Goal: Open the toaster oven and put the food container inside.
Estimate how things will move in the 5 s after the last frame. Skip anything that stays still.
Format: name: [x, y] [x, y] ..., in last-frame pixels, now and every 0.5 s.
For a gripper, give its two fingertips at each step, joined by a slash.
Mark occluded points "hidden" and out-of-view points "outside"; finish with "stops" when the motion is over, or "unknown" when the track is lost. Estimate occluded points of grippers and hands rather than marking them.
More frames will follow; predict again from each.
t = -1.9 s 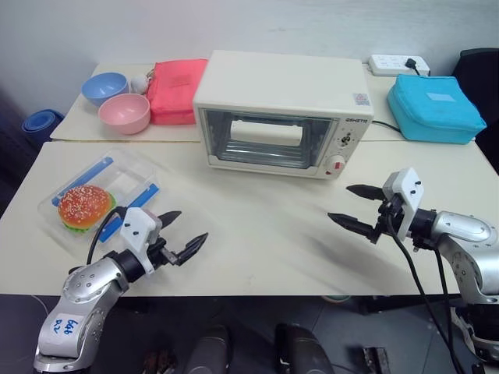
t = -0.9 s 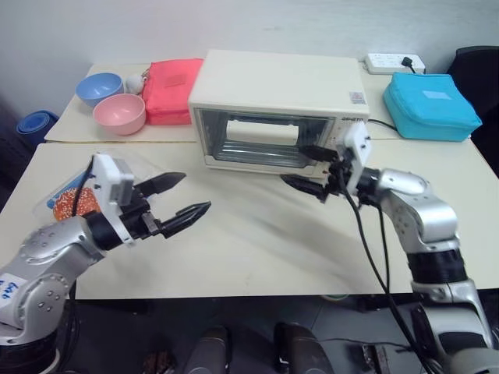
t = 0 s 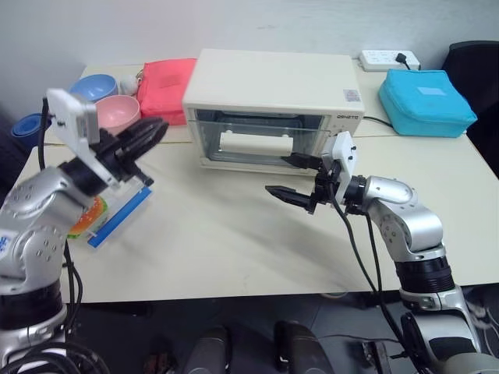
glass oven door with white handle: [257, 146] [253, 141] [249, 139] [246, 149] [245, 154] [249, 169] [250, 192] [248, 199] stops
clear food container with blue clips: [92, 205] [87, 207] [83, 208] [80, 211] [78, 212] [84, 209] [87, 207] [86, 207] [89, 205] [89, 204] [85, 200]
toy hamburger: [77, 214] [72, 216] [68, 218] [65, 221] [64, 221] [68, 218] [71, 217] [69, 217] [74, 215] [74, 214] [68, 208]
left gripper: [162, 118]/[168, 123] [182, 97]/[187, 100] [162, 121]/[181, 139] [152, 110]/[173, 128] [184, 115]/[188, 123] [199, 141]/[201, 145] [212, 180]/[215, 183] [204, 189]/[209, 195] [104, 191]/[111, 191] [66, 221]/[68, 216] [55, 218]/[55, 212]
right gripper: [281, 157]/[265, 187] [279, 154]/[262, 183] [282, 143]/[264, 170] [275, 153]/[256, 184] [271, 160]/[251, 192] [304, 181]/[287, 212] [335, 183]/[318, 216] [325, 174]/[311, 209] [308, 170]/[300, 206] [300, 172]/[294, 208] [306, 171]/[296, 207]

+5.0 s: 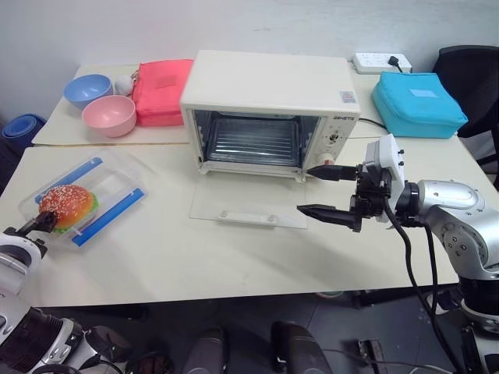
clear food container with blue clips: [85, 200] [84, 199] [86, 193] [77, 192] [133, 178] [227, 181] [251, 182] [252, 183] [252, 183] [250, 147] [246, 134]
toy hamburger: [68, 208] [67, 207] [68, 199] [59, 198] [114, 177] [203, 173] [229, 173] [231, 174] [231, 174] [230, 139] [226, 127]
left gripper: [55, 218]/[55, 212] [43, 232]/[43, 226] [51, 217]/[50, 212] [49, 219]/[48, 215] [90, 192]/[90, 185] [177, 178]/[178, 173] [204, 169]/[206, 162] [194, 194]/[198, 197] [204, 213]/[207, 216] [223, 170]/[226, 172] [199, 148]/[202, 152]
right gripper: [306, 171]/[296, 207] [302, 172]/[294, 209] [301, 169]/[292, 206] [304, 169]/[294, 205] [315, 171]/[305, 205] [329, 173]/[314, 205] [339, 171]/[322, 202] [327, 198]/[319, 218] [292, 219]/[290, 224] [273, 171]/[271, 174] [296, 174]/[293, 176]

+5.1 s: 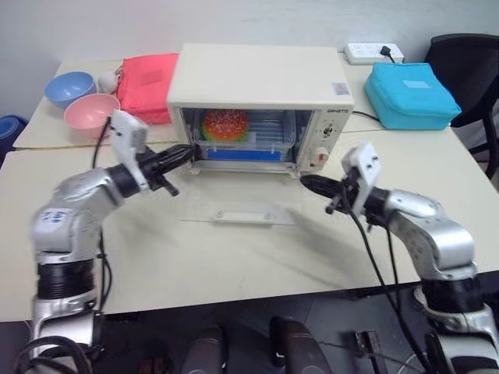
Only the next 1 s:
glass oven door with white handle: [243, 197] [243, 189] [242, 179]
left gripper: [193, 146]/[195, 150] [162, 145]/[176, 163] [139, 140]/[161, 169]
right gripper: [302, 178]/[299, 180] [316, 185]/[313, 188] [322, 163]/[320, 165]

